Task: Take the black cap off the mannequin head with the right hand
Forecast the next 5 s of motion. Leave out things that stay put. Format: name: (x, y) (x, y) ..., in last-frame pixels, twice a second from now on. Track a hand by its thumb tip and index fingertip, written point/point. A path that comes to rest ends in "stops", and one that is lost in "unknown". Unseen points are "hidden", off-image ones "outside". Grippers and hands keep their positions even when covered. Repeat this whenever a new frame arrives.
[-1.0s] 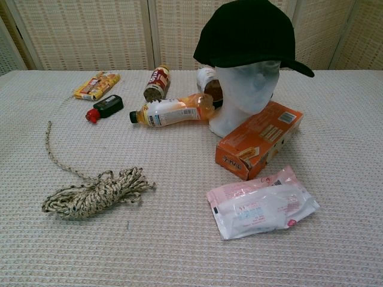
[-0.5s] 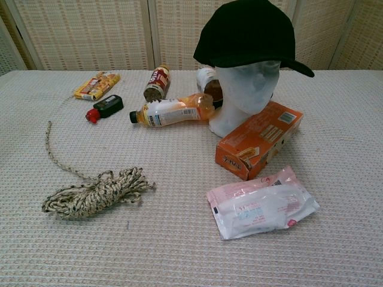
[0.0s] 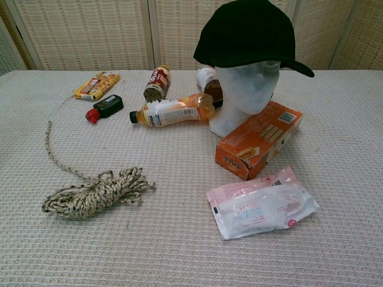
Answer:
black baseball cap: (249, 37) (249, 37) (248, 37) (253, 36) (270, 30) (297, 28) (332, 48) (344, 82) (337, 100) (332, 102) (332, 102)
black robot hand: outside (347, 91)/(337, 52) (302, 81)/(298, 42) (290, 62)/(287, 22) (320, 36)/(308, 8) (332, 16)/(323, 0) outside outside (376, 113)/(356, 76) (366, 115)/(349, 72) outside

